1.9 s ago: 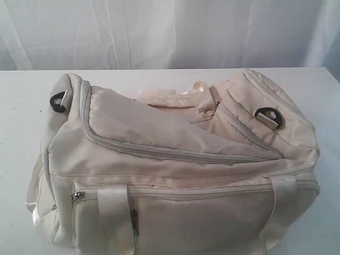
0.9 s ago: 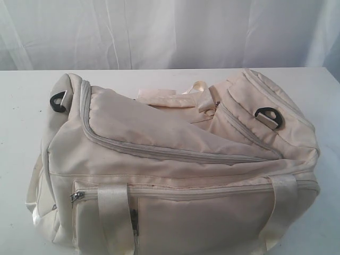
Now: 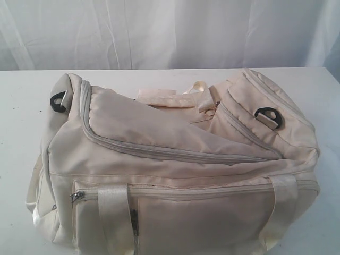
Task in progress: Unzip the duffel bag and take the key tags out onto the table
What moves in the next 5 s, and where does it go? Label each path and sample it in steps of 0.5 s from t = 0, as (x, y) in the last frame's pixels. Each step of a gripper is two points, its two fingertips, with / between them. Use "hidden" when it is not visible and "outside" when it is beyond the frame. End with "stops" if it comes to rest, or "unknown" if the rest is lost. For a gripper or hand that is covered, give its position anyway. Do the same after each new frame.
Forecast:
cream duffel bag: (173, 167) (173, 167) (173, 167) (173, 167) (173, 167) (174, 168) (175, 168) (174, 169) (172, 168) (162, 169) (154, 177)
robot's left gripper: outside outside outside outside outside (18, 123)/(60, 116) (78, 119)/(116, 117) (93, 95)/(131, 97) (100, 129)/(108, 130) (25, 116)/(32, 118) outside/(1, 152)
robot's right gripper: outside outside (338, 89)/(338, 89) (337, 89)/(337, 89) (328, 91)/outside (289, 89)/outside (268, 84)/(317, 82) (245, 108)/(264, 105) (259, 106)/(265, 106) (289, 89)/(294, 88) (287, 107)/(292, 107)

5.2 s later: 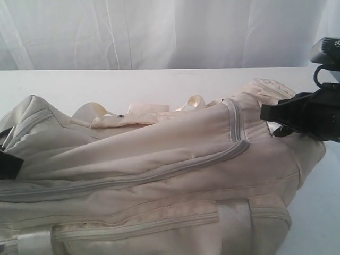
cream duffel bag: (151, 182) (151, 183) (151, 183) (151, 183) (152, 184) (158, 186) (163, 188) (168, 193) stops
robot's left gripper: (1, 168)/(8, 169) outside/(8, 150) (17, 92)/(63, 97) (0, 104)/(45, 108) (23, 119)/(55, 119) (11, 114)/(18, 114) outside outside/(8, 159) outside/(19, 97) (71, 100)/(97, 92) (73, 104)/(98, 97)
robot's right gripper: (287, 107)/(292, 107) (290, 74)/(339, 79) (244, 60)/(284, 57) (240, 87)/(277, 76) (248, 91)/(269, 85) (277, 86)/(281, 84) (295, 96)/(300, 95) (298, 135)/(306, 133) (276, 119)/(308, 112) (211, 94)/(236, 96) (183, 121)/(205, 121)

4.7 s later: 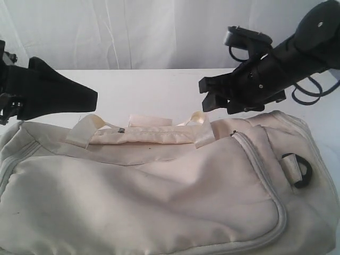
cream duffel bag: (168, 192) (168, 192) (167, 185) (167, 183) (167, 183) (167, 183) (167, 183) (167, 183) (167, 183) (167, 187) (167, 190)
robot's left gripper: (73, 104)/(98, 96) (73, 106)/(99, 99) (79, 114)/(103, 105) (145, 109)/(164, 98) (218, 84)/(248, 87) (217, 92)/(245, 98) (236, 87)/(240, 88) (239, 97)/(249, 98) (239, 97)/(242, 98) (249, 125)/(252, 126) (274, 156)/(277, 158)
robot's right gripper: (203, 108)/(226, 110) (180, 123)/(196, 123) (186, 64)/(186, 64) (186, 43)/(186, 43) (189, 55)/(190, 55) (196, 53)/(196, 53) (196, 52)/(196, 52) (197, 52)/(197, 52) (198, 50)/(198, 50) (222, 57)/(254, 39) (253, 85)/(288, 66)

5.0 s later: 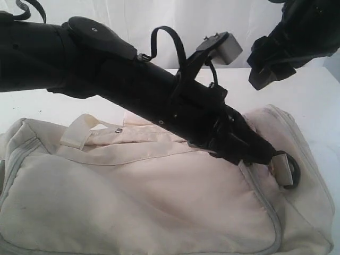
cream duffel bag: (167, 190) (167, 191) (168, 192) (164, 190) (162, 188) stops
robot's left gripper: (274, 156)/(277, 158) (304, 198)/(308, 201) (306, 235)/(309, 238) (308, 209)/(312, 212) (309, 212)/(313, 215) outside outside outside outside outside outside
robot's right gripper: (253, 85)/(288, 66) (250, 133)/(282, 118) (259, 147)/(281, 136) (267, 120)/(271, 118) (275, 106)/(278, 104) (279, 104)/(283, 102) (246, 109)/(274, 98) (239, 154)/(263, 145) (236, 191)/(247, 188) (244, 190)/(246, 189) (241, 190)/(243, 190)

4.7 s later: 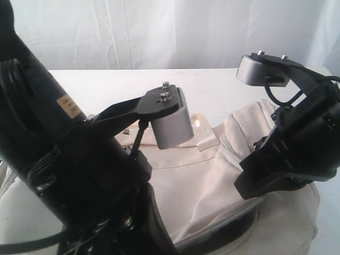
robot's left gripper: outside outside (56, 242)/(56, 249) (91, 241)/(92, 245) (94, 218)/(97, 221) (104, 201)/(106, 203) (104, 190)/(106, 190) (103, 176)/(105, 175) (101, 166)/(103, 166) (84, 187)/(85, 188) (70, 182)/(71, 183)
robot's right gripper: (244, 189)/(245, 189) (238, 185)/(240, 185) (226, 177)/(227, 176) (229, 156)/(238, 152) (200, 160)/(210, 117) (169, 223)/(175, 160) (118, 238)/(130, 181) (134, 208)/(134, 207) (152, 191)/(152, 190) (169, 176)/(169, 175) (171, 174)/(171, 173)

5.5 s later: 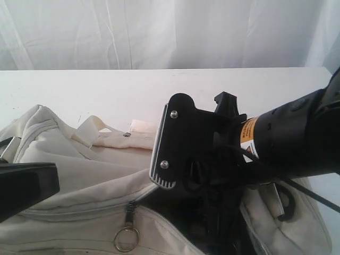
robot's left gripper: (58, 173)/(58, 174) outside outside outside outside outside (102, 239)/(106, 254) (93, 254)/outside (87, 246)/outside (105, 247)/outside (118, 244)/outside
robot's right gripper: (185, 171)/(185, 170) (170, 162)/(170, 160) (157, 154)/(172, 120) (188, 198)/(207, 155) outside/(173, 221) (136, 238)/(156, 201) (136, 238)/(156, 201) (137, 243)/(157, 205) (137, 243)/(157, 205) (143, 253)/(159, 219) (145, 254)/(160, 220)

